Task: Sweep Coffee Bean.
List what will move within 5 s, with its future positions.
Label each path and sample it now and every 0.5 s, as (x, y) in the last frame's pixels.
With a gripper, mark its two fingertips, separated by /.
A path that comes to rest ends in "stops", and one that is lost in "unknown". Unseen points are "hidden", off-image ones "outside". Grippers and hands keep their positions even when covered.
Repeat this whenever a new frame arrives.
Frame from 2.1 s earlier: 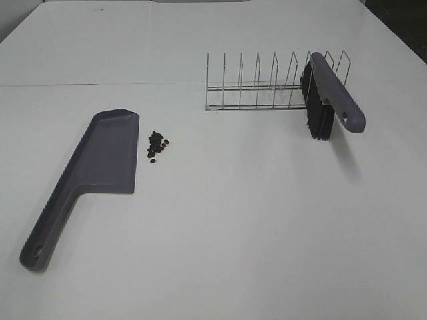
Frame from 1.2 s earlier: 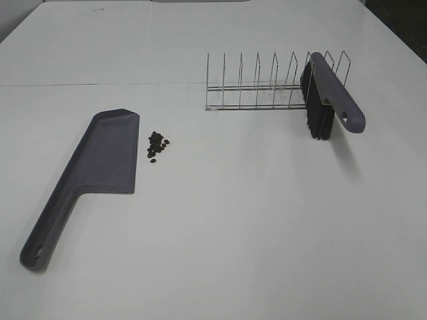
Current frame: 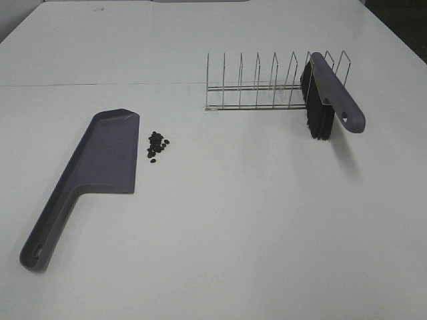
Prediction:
left gripper: outside outside outside outside outside outside outside (2, 199)/(52, 195) (11, 207)/(60, 205) (27, 217)/(73, 217) (37, 216)/(73, 217)

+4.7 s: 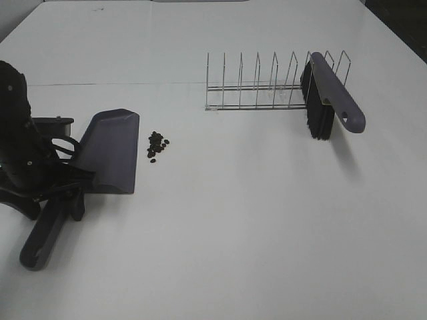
grey dustpan: (91, 172) (89, 167) (83, 136) (81, 129) stops
grey brush with black bristles: (329, 97) (329, 97) (329, 97) (329, 97) (329, 97) (329, 97) (329, 97) (329, 97) (329, 97) (334, 97) (341, 82)
left gripper: (34, 219)/(78, 220) (40, 213)/(69, 215) (39, 185)/(62, 187) (39, 179)/(61, 181) stops
right gripper: outside outside outside outside outside (384, 26)/(422, 28) (338, 18)/(380, 19) (324, 37)/(360, 40) (312, 68)/(344, 69) (316, 83)/(338, 81) (322, 78)/(339, 74)

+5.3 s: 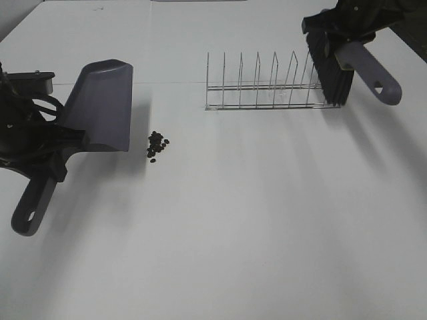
grey dustpan: (82, 130) (77, 135) (71, 151) (73, 175) (80, 176) (87, 177) (93, 177) stops
grey brush with black bristles: (348, 59) (365, 21) (320, 54) (294, 105) (244, 125) (194, 145) (157, 147) (189, 86) (234, 60) (288, 45) (347, 55)
dark coffee beans: (157, 145) (157, 145) (157, 145) (155, 146) (136, 154) (116, 163) (100, 170) stops
left gripper: (38, 179)/(61, 182) (32, 182)/(55, 185) (22, 195)/(45, 198) (21, 216)/(44, 219) (29, 218)/(52, 221) (37, 219)/(60, 223) (43, 221)/(65, 225) stops
right gripper: (328, 56)/(346, 52) (343, 17)/(362, 12) (295, 52)/(313, 45) (267, 104)/(284, 96) (216, 124)/(233, 116) (165, 144)/(183, 136) (128, 145)/(145, 137) (159, 82)/(176, 74) (204, 57)/(222, 49) (260, 42)/(278, 34) (320, 50)/(340, 42)

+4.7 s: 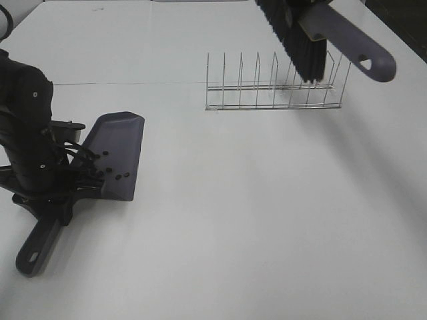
grey dustpan: (93, 177) (93, 177) (93, 177) (93, 177) (93, 177) (93, 177) (93, 177) (93, 177) (112, 172) (128, 168) (133, 167)
grey brush with black bristles: (318, 30) (368, 75) (364, 100) (361, 106) (357, 97) (351, 96) (343, 99) (336, 101) stops
dark coffee beans: (99, 171) (99, 171) (99, 171) (99, 171) (99, 171) (99, 171) (99, 171) (99, 171) (117, 165) (131, 162) (134, 162)
left gripper: (43, 221)/(65, 225) (43, 221)/(65, 225) (43, 221)/(65, 225) (43, 221)/(65, 225) (43, 221)/(65, 225) (43, 221)/(65, 225) (43, 221)/(65, 225) (43, 221)/(65, 225) (63, 215)/(87, 218) (81, 208)/(107, 209) (84, 189)/(113, 188)
right gripper: (290, 26)/(309, 17) (342, 71)/(362, 62) (336, 99)/(354, 91) (334, 102)/(352, 96) (333, 91)/(351, 87) (328, 86)/(352, 83) (321, 82)/(354, 82) (314, 79)/(356, 80) (315, 79)/(360, 80) (317, 80)/(363, 80) (320, 78)/(366, 75)

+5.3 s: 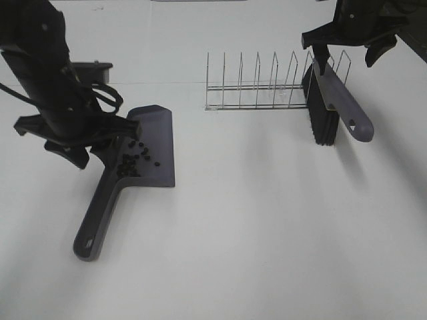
right gripper: (322, 73)/(369, 67) (338, 58)/(392, 51) outside outside outside outside outside outside outside outside outside

